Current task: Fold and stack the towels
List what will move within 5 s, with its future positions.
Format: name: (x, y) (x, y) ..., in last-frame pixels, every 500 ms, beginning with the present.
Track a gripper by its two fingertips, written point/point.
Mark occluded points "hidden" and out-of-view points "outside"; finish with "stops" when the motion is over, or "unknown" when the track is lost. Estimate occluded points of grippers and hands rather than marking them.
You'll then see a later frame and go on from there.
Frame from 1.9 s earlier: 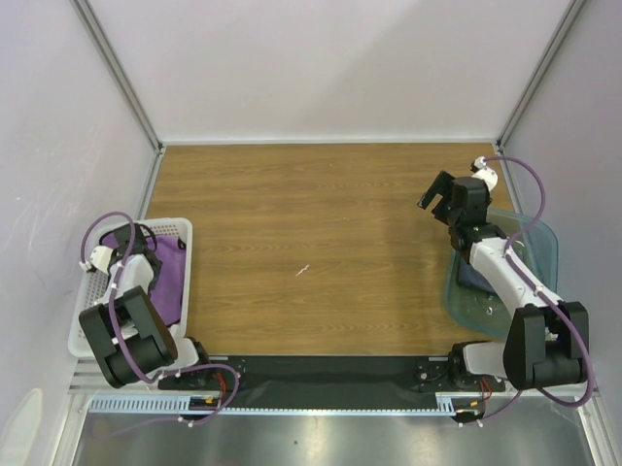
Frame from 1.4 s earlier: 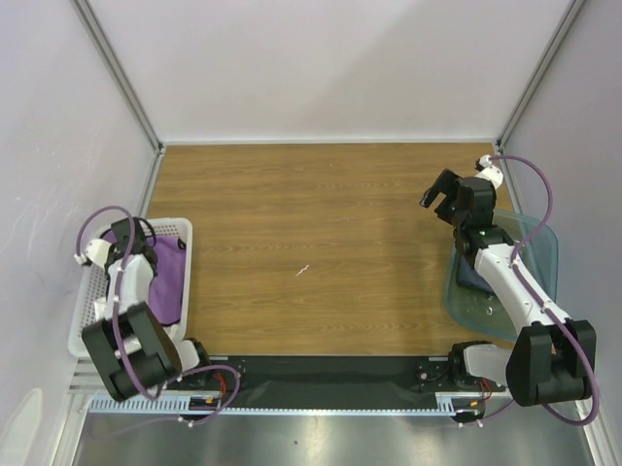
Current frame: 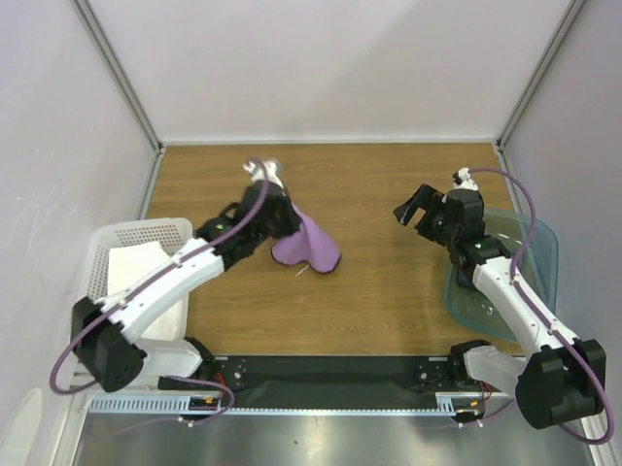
purple towel with black trim: (303, 242) (301, 282) (298, 284) (296, 284) (296, 283) (294, 282) (297, 267) (306, 233) (331, 263) (332, 265) (331, 252)
robot's left gripper: (300, 219)/(300, 219) (279, 278)/(279, 278) (252, 279)/(286, 281) (247, 255)/(278, 250) (251, 255)/(274, 249) (260, 253)/(263, 252) (262, 243)/(262, 243) (249, 213)/(249, 213) (268, 233)/(268, 233) (288, 241)/(288, 241) (287, 205)/(287, 205)
robot's right gripper: (396, 211)/(422, 224) (371, 239)/(399, 248) (344, 263)/(370, 270) (339, 271)/(358, 282) (334, 272)/(352, 283) (329, 275)/(339, 280) (340, 246)/(340, 246) (363, 223)/(364, 222) (389, 239)/(389, 239) (386, 247)/(386, 247) (376, 212)/(376, 212)

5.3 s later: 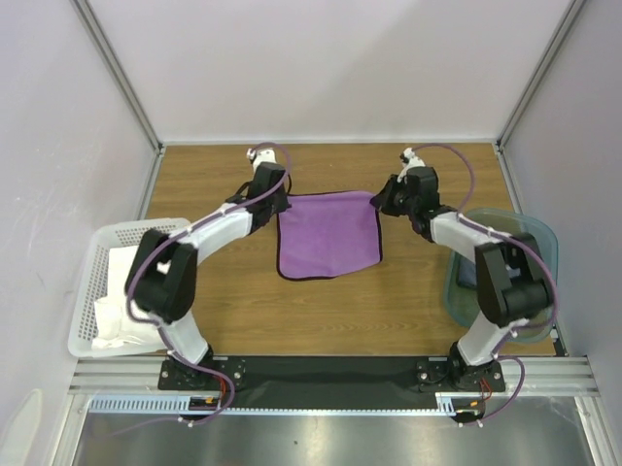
purple towel with black trim: (328, 234) (336, 230) (347, 265) (342, 273) (335, 258) (328, 249) stops
robot's left gripper: (281, 199)/(281, 199) (287, 200)/(287, 200) (283, 232)/(283, 232) (290, 236)/(290, 236) (286, 216)/(286, 216) (262, 210)/(291, 205) (265, 251)/(294, 245) (271, 290)/(291, 281) (281, 287)/(289, 281) (285, 285)/(285, 285) (285, 285)/(285, 285)
robot's right gripper: (374, 200)/(374, 200) (384, 195)/(385, 195) (412, 235)/(412, 235) (396, 242)/(396, 242) (381, 220)/(381, 220) (374, 206)/(399, 214) (372, 240)/(397, 248) (380, 263)/(401, 273) (378, 262)/(398, 271) (372, 270)/(388, 278) (372, 272)/(379, 276)

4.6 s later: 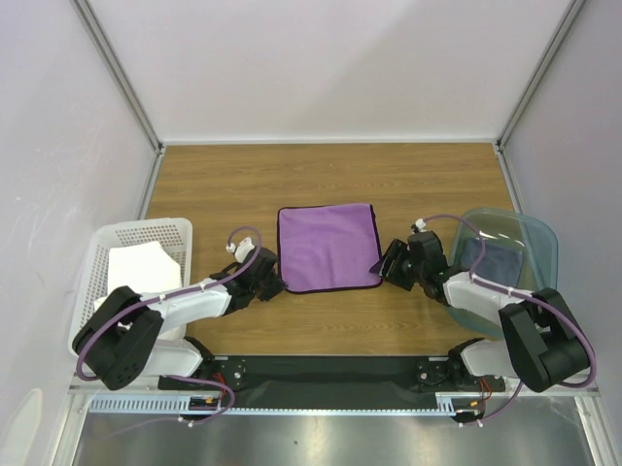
purple towel with black trim: (328, 249) (330, 249) (331, 255) (332, 263) (333, 271) (336, 259) (334, 244) (333, 241) (335, 246) (336, 249) (337, 251)
robot's left gripper: (285, 285)/(285, 285) (283, 285)/(283, 285) (283, 272)/(283, 272) (266, 256)/(266, 256) (264, 255)/(264, 255) (275, 235)/(275, 235) (278, 204)/(278, 204) (281, 223)/(281, 223) (282, 243)/(282, 243) (282, 241)/(282, 241) (284, 251)/(284, 251)
robot's right gripper: (371, 270)/(385, 278) (376, 277)/(378, 278) (384, 281)/(384, 281) (391, 248)/(391, 248) (396, 257)/(396, 257) (390, 238)/(390, 238) (383, 214)/(383, 214) (382, 223)/(382, 223) (385, 244)/(385, 244) (387, 244)/(387, 244) (388, 259)/(388, 259)

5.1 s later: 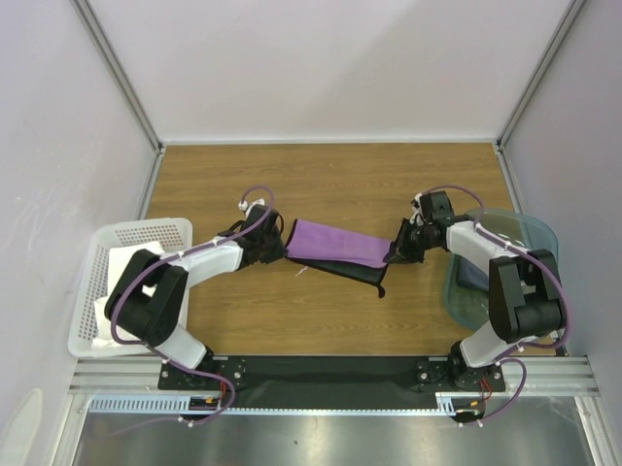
robot's left gripper: (284, 253)/(284, 253) (285, 257)/(285, 257) (287, 240)/(287, 240) (287, 249)/(287, 249) (277, 253)/(282, 252) (269, 229)/(286, 226) (314, 227)/(324, 227) (344, 236)/(349, 237) (352, 248)/(356, 248) (349, 254)/(354, 253) (349, 254)/(353, 253)
robot's right gripper: (387, 261)/(387, 261) (386, 267)/(386, 267) (388, 261)/(388, 261) (387, 266)/(387, 266) (385, 276)/(396, 280) (379, 266)/(391, 271) (374, 274)/(383, 278) (374, 272)/(378, 273) (376, 275)/(376, 275) (373, 271)/(382, 275) (369, 270)/(378, 273)

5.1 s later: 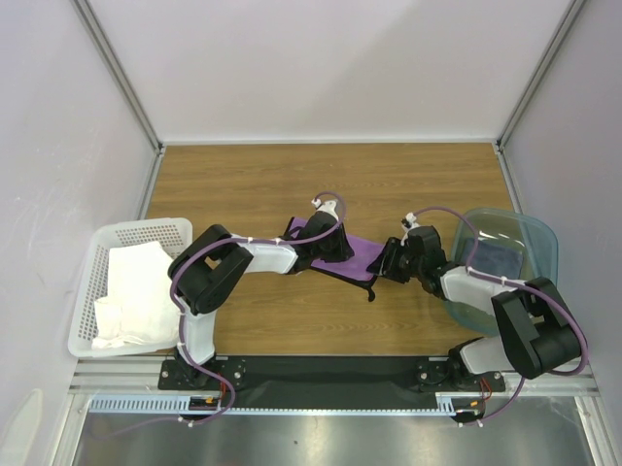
purple towel with black trim: (331, 251) (332, 252) (334, 255) (330, 254) (329, 254) (324, 248) (328, 245) (326, 247) (318, 253) (310, 263) (311, 269)
robot's left gripper: (349, 254)/(353, 253) (349, 254)/(353, 253) (351, 255)/(355, 255) (331, 234)/(343, 235) (263, 230)/(280, 227) (269, 246)/(283, 243) (270, 247)/(281, 244) (281, 242)/(283, 242) (265, 250)/(265, 250) (266, 256)/(266, 256) (300, 256)/(300, 256)
robot's right gripper: (368, 269)/(377, 272) (372, 273)/(372, 273) (370, 278)/(382, 283) (369, 249)/(383, 253) (368, 258)/(375, 260) (365, 250)/(370, 250) (369, 241)/(375, 241) (367, 241)/(372, 240) (358, 251)/(361, 251) (345, 268)/(348, 268) (335, 269)/(337, 270)

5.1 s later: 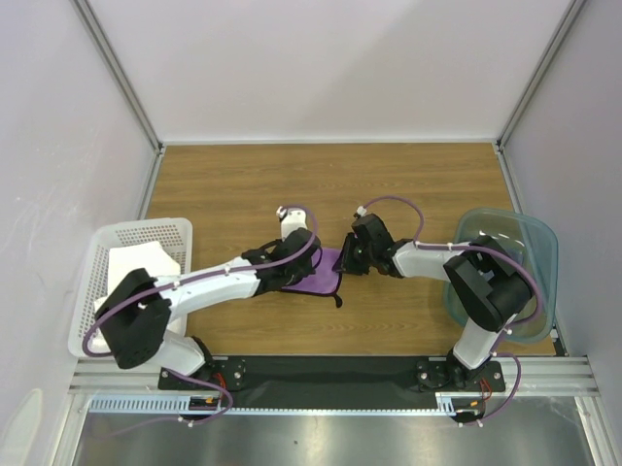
robot's left gripper: (306, 261)/(306, 261) (322, 265)/(322, 265) (331, 267)/(331, 267) (334, 267)/(334, 267) (335, 268)/(335, 268) (337, 266)/(337, 266) (339, 267)/(339, 267) (338, 259)/(347, 259) (278, 232)/(302, 226) (275, 260)/(296, 256) (285, 264)/(295, 263)
robot's right gripper: (334, 269)/(336, 270) (333, 269)/(335, 269) (335, 269)/(337, 269) (339, 268)/(341, 268) (346, 269)/(348, 270) (345, 275)/(346, 275) (344, 275)/(346, 275) (350, 272)/(352, 272) (337, 252)/(348, 255) (332, 266)/(350, 270) (333, 271)/(345, 274)

